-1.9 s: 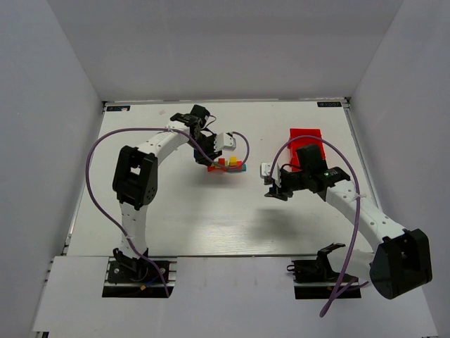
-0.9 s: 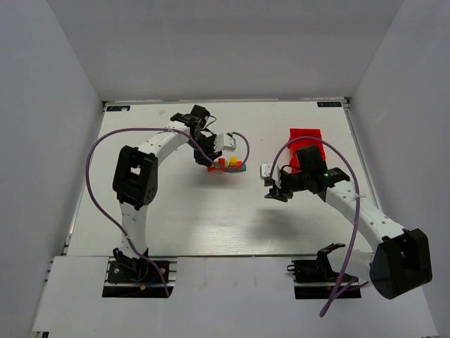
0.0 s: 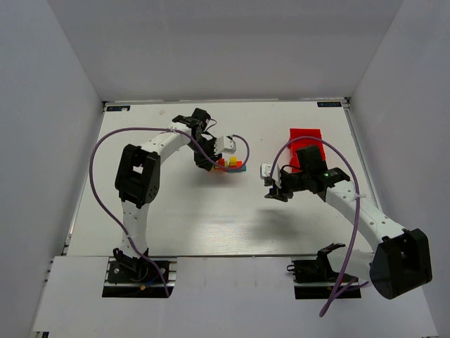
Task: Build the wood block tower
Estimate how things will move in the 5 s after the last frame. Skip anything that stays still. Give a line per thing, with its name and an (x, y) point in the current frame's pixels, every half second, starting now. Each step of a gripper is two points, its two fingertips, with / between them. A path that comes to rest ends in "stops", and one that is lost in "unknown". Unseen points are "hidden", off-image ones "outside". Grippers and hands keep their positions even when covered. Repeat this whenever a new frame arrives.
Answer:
robot's left gripper: (210, 165)/(210, 170) (210, 165)/(210, 169) (211, 162)/(211, 167) (211, 161)/(211, 166) (211, 161)/(211, 166) (211, 161)/(211, 166) (211, 161)/(211, 166) (210, 160)/(211, 166) (211, 159)/(211, 166) (209, 160)/(210, 169) (208, 143)/(210, 153)

